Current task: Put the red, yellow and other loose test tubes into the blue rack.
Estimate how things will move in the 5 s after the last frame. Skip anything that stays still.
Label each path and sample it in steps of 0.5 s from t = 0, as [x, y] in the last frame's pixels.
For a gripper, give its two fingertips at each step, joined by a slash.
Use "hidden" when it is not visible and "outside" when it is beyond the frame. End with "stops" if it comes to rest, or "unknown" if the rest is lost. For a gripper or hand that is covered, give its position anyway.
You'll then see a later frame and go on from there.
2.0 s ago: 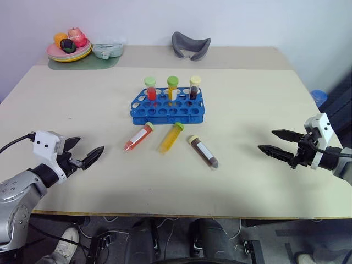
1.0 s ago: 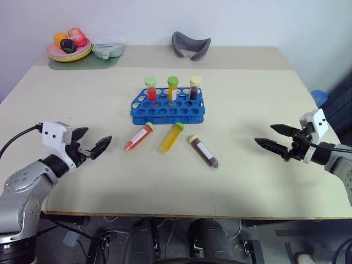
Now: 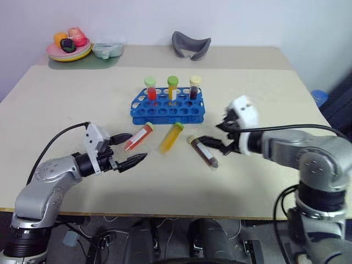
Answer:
brown test tube with cream cap: [204, 152] [204, 152] [204, 152] [204, 152] [204, 152] [207, 149] [190, 118] [188, 75] [192, 88] [194, 95] [194, 98]
left gripper: [133, 135]/[147, 154] [141, 145]/[153, 168] [151, 151]/[162, 176] [156, 153]/[167, 178] [156, 153]/[167, 178] [157, 153]/[168, 178] [142, 139]/[158, 161] [132, 125]/[151, 141] [137, 122]/[156, 138] stops
right gripper: [216, 126]/[196, 139] [207, 129]/[196, 146] [206, 144]/[201, 169] [202, 141]/[199, 164] [202, 139]/[197, 161] [211, 147]/[206, 156] [199, 120]/[189, 127] [194, 79]/[180, 82] [198, 91]/[185, 94] [200, 96]/[187, 99] [201, 97]/[185, 100]

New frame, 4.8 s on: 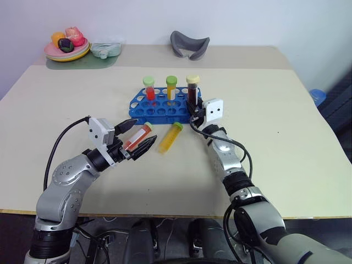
brown test tube with cream cap: [193, 96] [195, 101] [194, 105] [195, 105] [196, 105] [199, 105] [200, 105] stops
left gripper: [138, 119]/[157, 135] [138, 120]/[157, 136] [139, 119]/[158, 135] [146, 115]/[167, 130] [153, 112]/[176, 125] [159, 133]/[178, 145] [167, 134]/[185, 144] [166, 136]/[183, 144] [164, 138]/[179, 146] [163, 138]/[175, 147] [163, 137]/[175, 145]
right gripper: [199, 97]/[186, 100] [204, 95]/[183, 101] [204, 94]/[183, 104] [210, 105]/[191, 122] [216, 115]/[200, 140] [217, 129]/[207, 156] [220, 141]/[213, 169] [220, 142]/[213, 170] [219, 141]/[212, 169] [218, 139]/[211, 168] [218, 138]/[211, 166]

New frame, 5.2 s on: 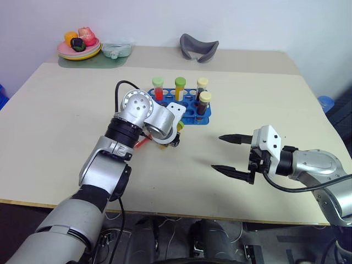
yellow test tube with green cap: [171, 136] [172, 136] [164, 129] [165, 84] [163, 58] [172, 74] [180, 89] [181, 93] stops
left gripper: [163, 136]/[175, 144] [166, 137]/[174, 142] [158, 130]/[167, 135] [157, 90]/[167, 94] [156, 67]/[168, 69] [165, 81]/[177, 83] [174, 95]/[186, 96] [176, 97]/[188, 99] [177, 98]/[189, 100] stops
right gripper: [218, 137]/[211, 166] [218, 137]/[211, 165] [219, 136]/[211, 164] [217, 131]/[209, 157] [218, 124]/[208, 148] [221, 123]/[209, 145] [223, 122]/[209, 141] stops

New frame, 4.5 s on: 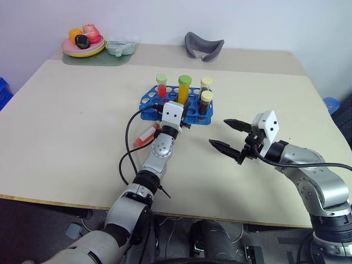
yellow test tube with green cap: [183, 95] [183, 95] [184, 95] [183, 95] [183, 95] [183, 95] [182, 98] [179, 103] stops
left gripper: [177, 100]/[189, 101] [178, 99]/[190, 101] [179, 98]/[191, 100] [178, 98]/[190, 100] [178, 99]/[190, 100] [177, 99]/[189, 101] [175, 99]/[190, 103] [170, 96]/[195, 103] [148, 86]/[173, 98] [133, 111]/[153, 121] [132, 124]/[150, 134]

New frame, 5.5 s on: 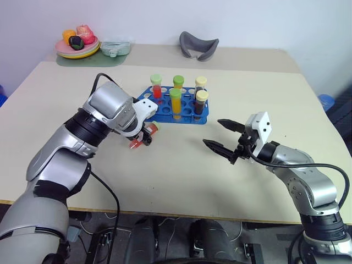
red test tube with pale green cap: [145, 135] [134, 134] [122, 132] [124, 107] [139, 101] [153, 95] [156, 94] [156, 94] [156, 96] [155, 98] [155, 101]
left gripper: [134, 134]/[149, 143] [125, 133]/[138, 141] [114, 132]/[125, 138] [118, 109]/[129, 113] [133, 102]/[145, 105] [148, 95]/[160, 97] [151, 95]/[163, 97] [150, 96]/[162, 98] [150, 97]/[162, 98] [149, 99]/[161, 99] [147, 99]/[163, 102]

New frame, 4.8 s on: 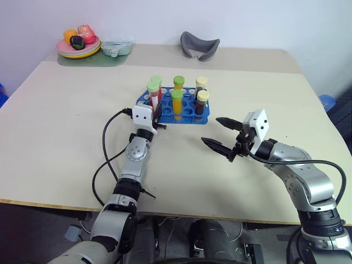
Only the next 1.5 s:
left gripper: [149, 101]/[161, 102] [144, 97]/[166, 102] [112, 115]/[137, 123] [83, 134]/[107, 145]
right gripper: [216, 119]/[201, 137] [215, 119]/[201, 138] [231, 123]/[217, 142] [249, 130]/[234, 148]

